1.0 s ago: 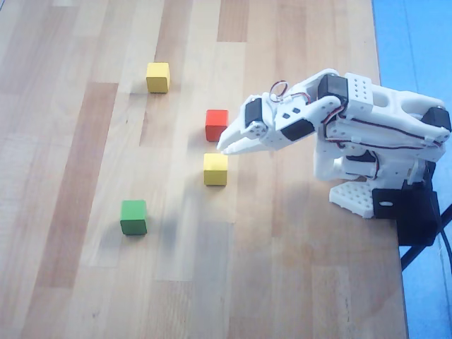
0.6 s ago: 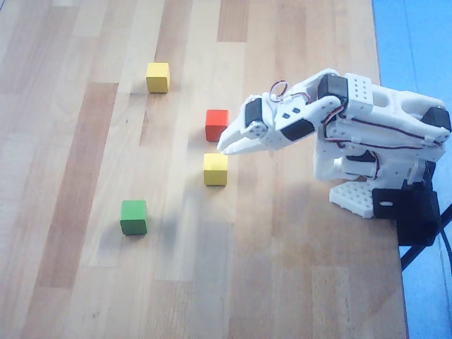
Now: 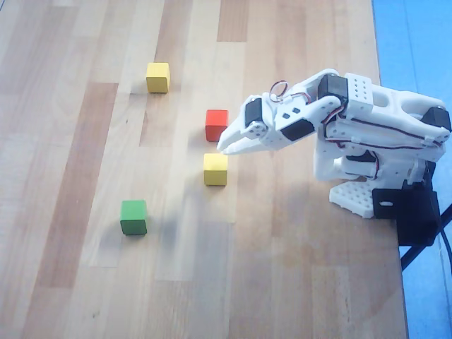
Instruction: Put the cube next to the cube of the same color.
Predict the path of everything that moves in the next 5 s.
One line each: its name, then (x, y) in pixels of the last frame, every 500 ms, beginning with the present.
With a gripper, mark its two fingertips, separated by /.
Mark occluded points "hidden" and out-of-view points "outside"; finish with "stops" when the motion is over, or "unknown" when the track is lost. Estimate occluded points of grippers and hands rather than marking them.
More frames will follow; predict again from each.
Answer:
yellow cube: (215, 169) (215, 169) (215, 169) (215, 169) (215, 169) (215, 169) (215, 169) (215, 169) (211, 158) (200, 124) (188, 104)
white robot gripper: (218, 148)/(222, 153) (218, 148)/(222, 153) (218, 148)/(222, 153) (218, 148)/(222, 153) (224, 134)/(229, 139) (221, 132)/(233, 137) (208, 146)/(233, 150) (196, 160)/(233, 163) (192, 157)/(231, 160) (180, 126)/(217, 128) (169, 106)/(204, 108)

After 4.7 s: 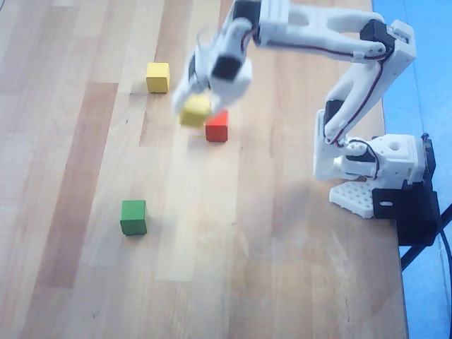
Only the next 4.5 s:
yellow cube: (195, 111) (183, 100) (171, 89) (160, 81) (157, 85) (154, 87) stops
white robot gripper: (176, 113)/(211, 115) (165, 102)/(199, 104) (154, 90)/(186, 92) (144, 82)/(175, 84) (141, 87)/(171, 90) (136, 68)/(165, 73) (131, 33)/(157, 42) (158, 60)/(175, 69) (199, 121)/(208, 128) (213, 146)/(225, 152)

